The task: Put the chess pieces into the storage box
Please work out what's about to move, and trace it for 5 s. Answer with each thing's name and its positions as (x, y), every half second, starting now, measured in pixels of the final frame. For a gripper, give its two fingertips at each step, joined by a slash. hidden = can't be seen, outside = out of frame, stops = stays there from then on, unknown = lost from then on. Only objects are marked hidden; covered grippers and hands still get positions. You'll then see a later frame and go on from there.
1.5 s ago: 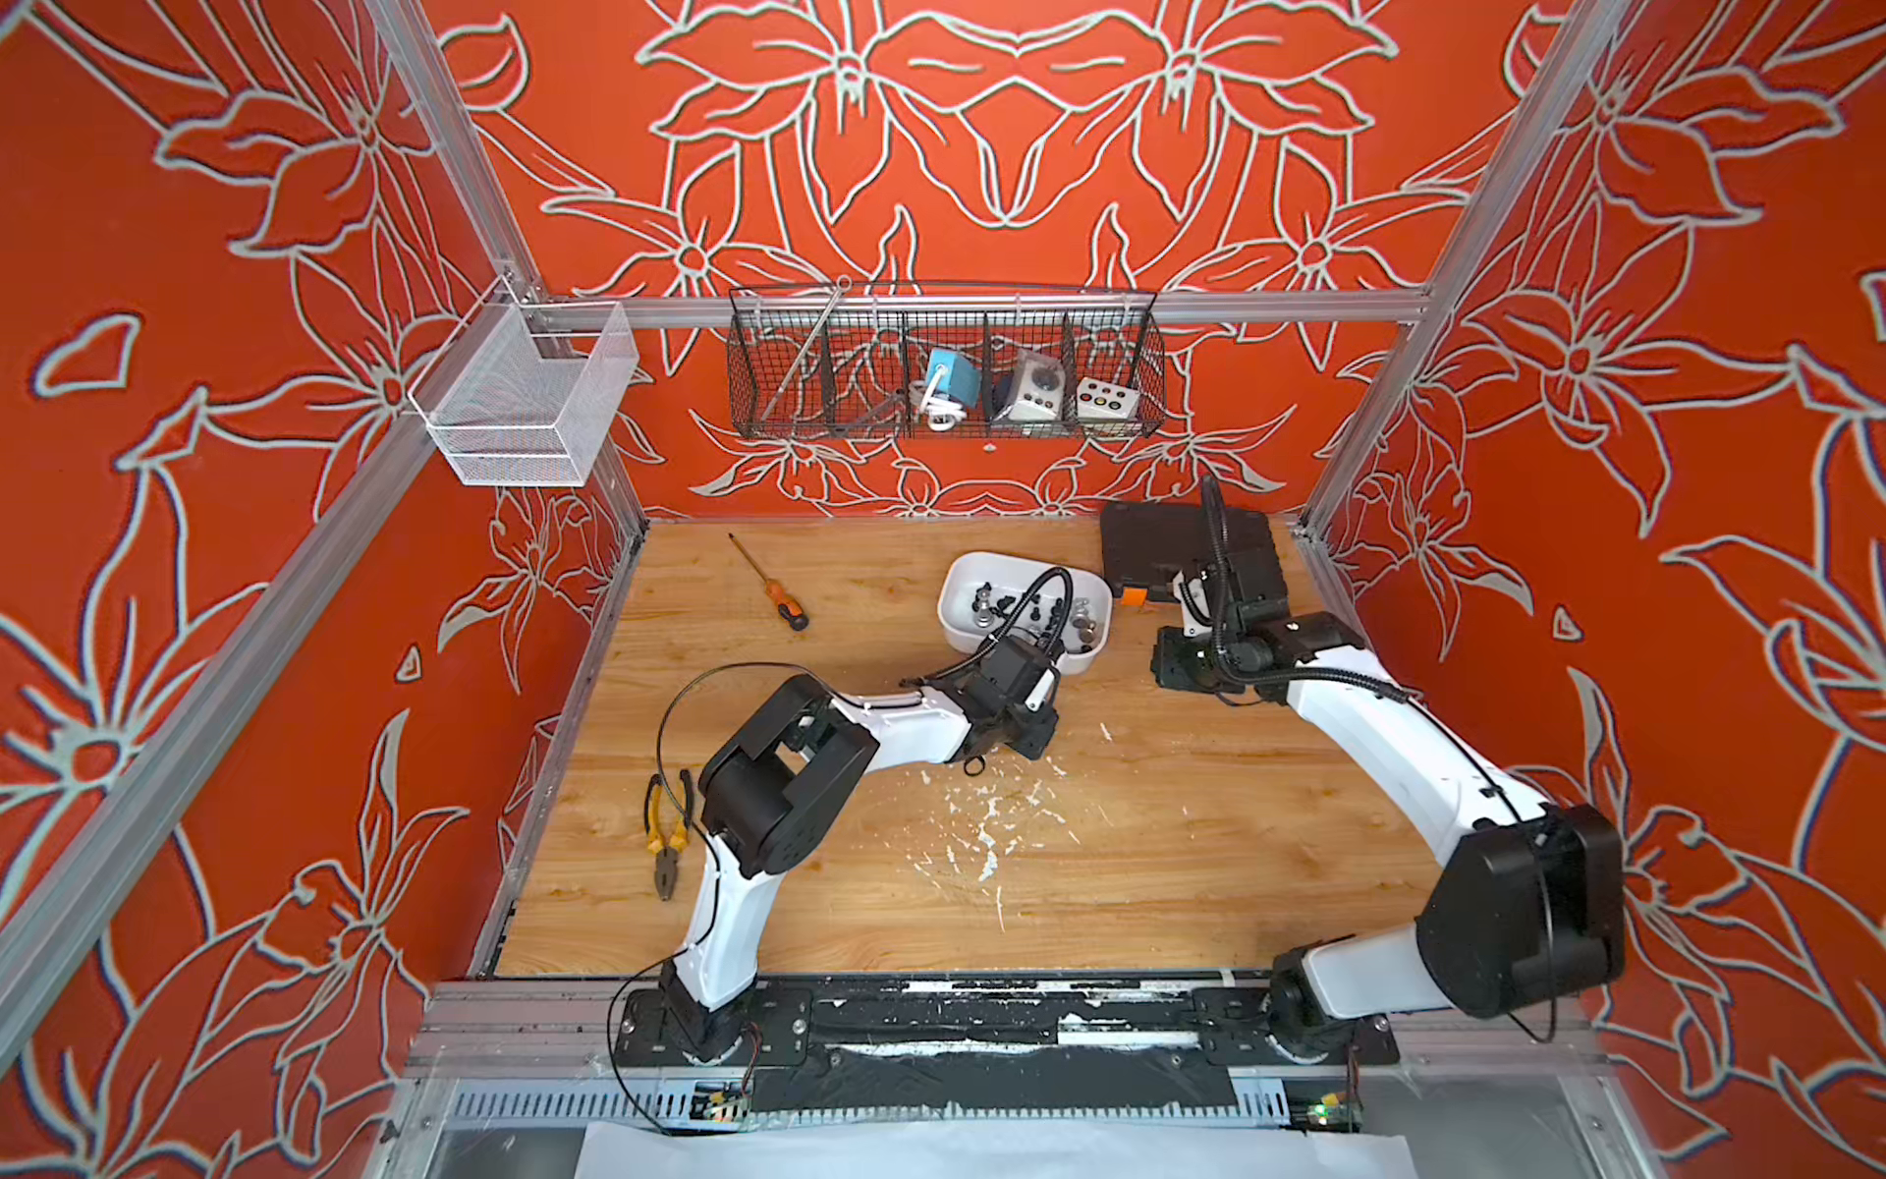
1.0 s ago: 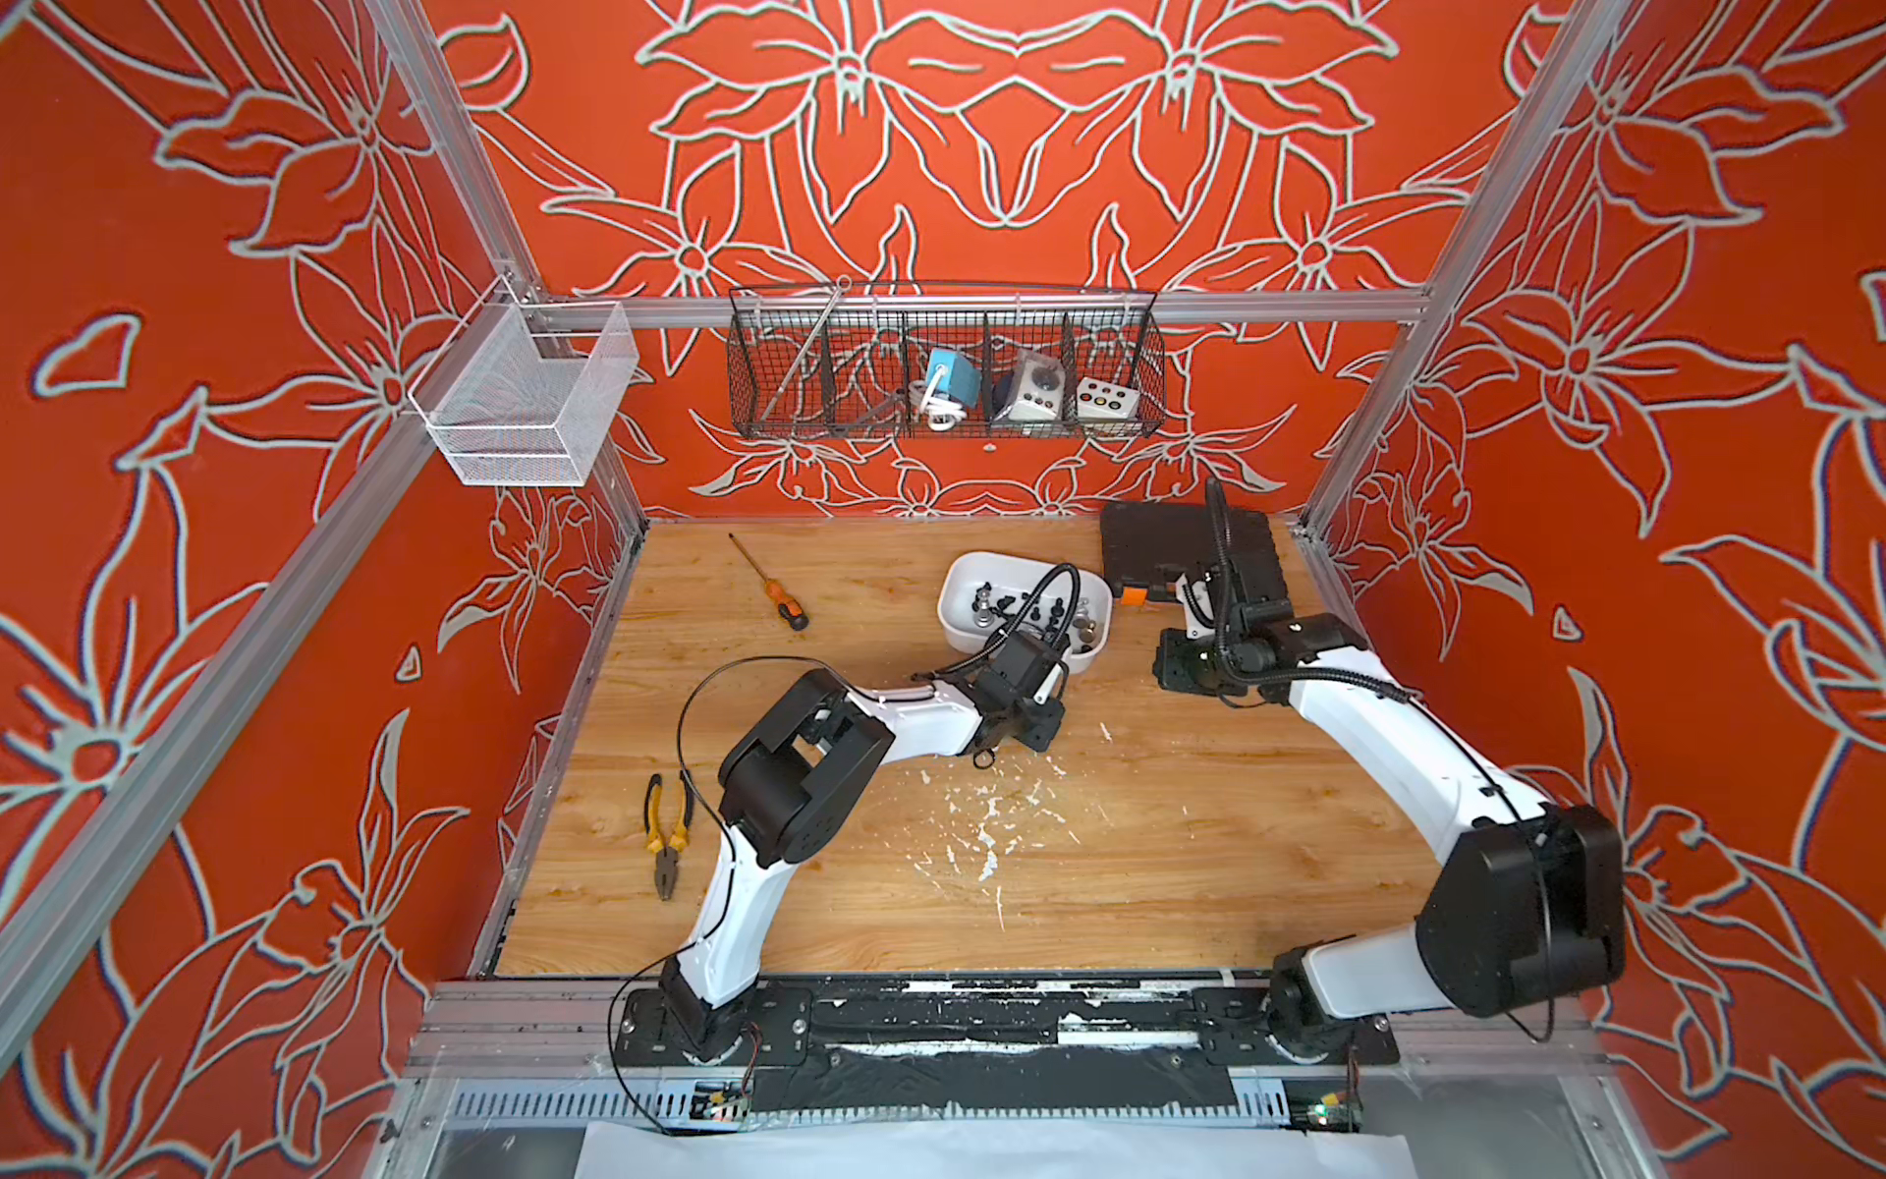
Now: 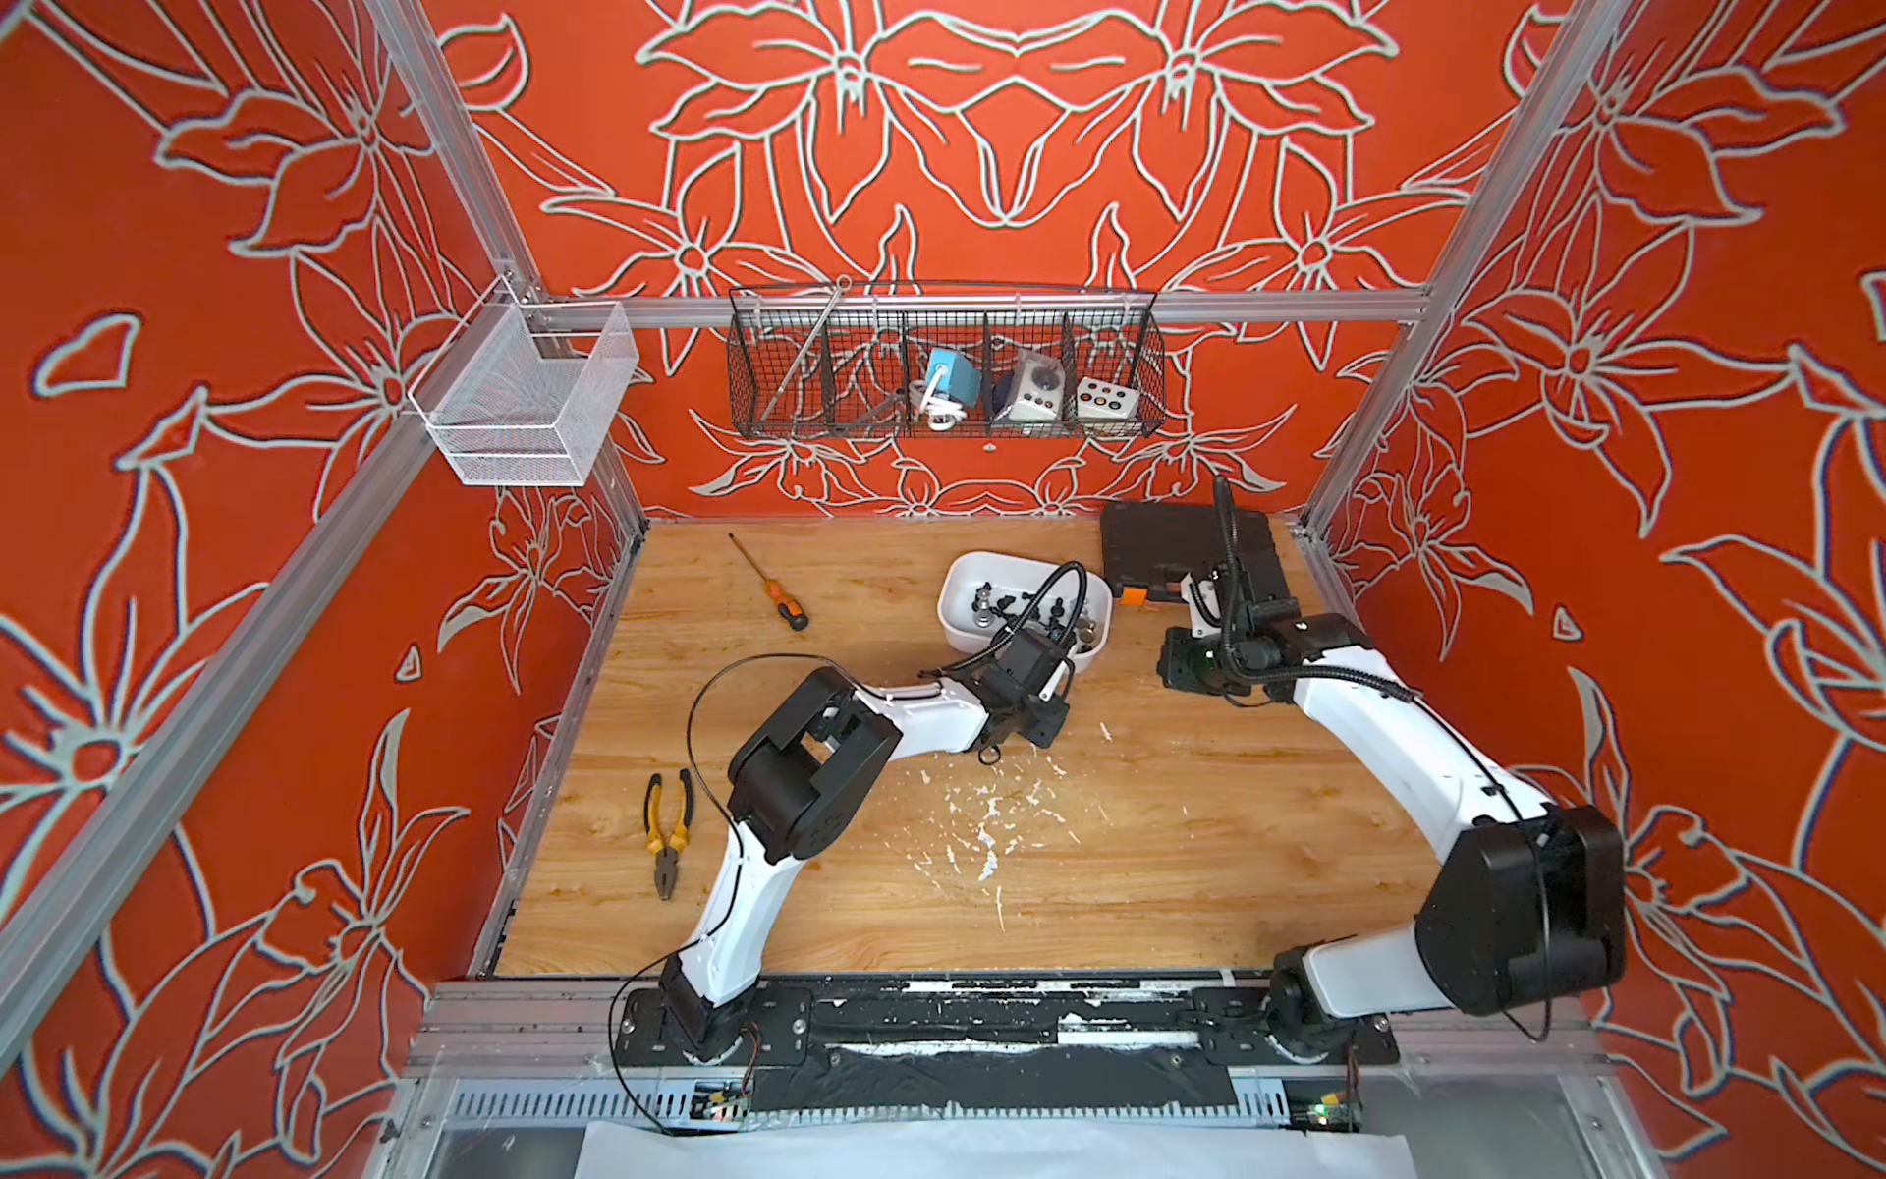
robot's left gripper: (1042, 701)/(1056, 710) (1059, 645)/(1074, 654) (1026, 550)/(1043, 556) (1014, 577)/(1030, 582) (1012, 589)/(1034, 596) (1010, 592)/(1032, 599) (995, 574)/(1018, 581) (896, 595)/(926, 601) (806, 650)/(846, 650) (718, 722)/(793, 705) (716, 733)/(789, 720)
robot's right gripper: (1158, 668)/(1166, 669) (1159, 669)/(1167, 670) (1159, 669)/(1167, 671) (1158, 685)/(1166, 687) (1158, 689)/(1166, 690) (1162, 687)/(1170, 688) (1180, 693)/(1188, 695) (1194, 708)/(1204, 709) (1191, 711)/(1226, 716) (1188, 699)/(1263, 707) (1190, 708)/(1263, 707)

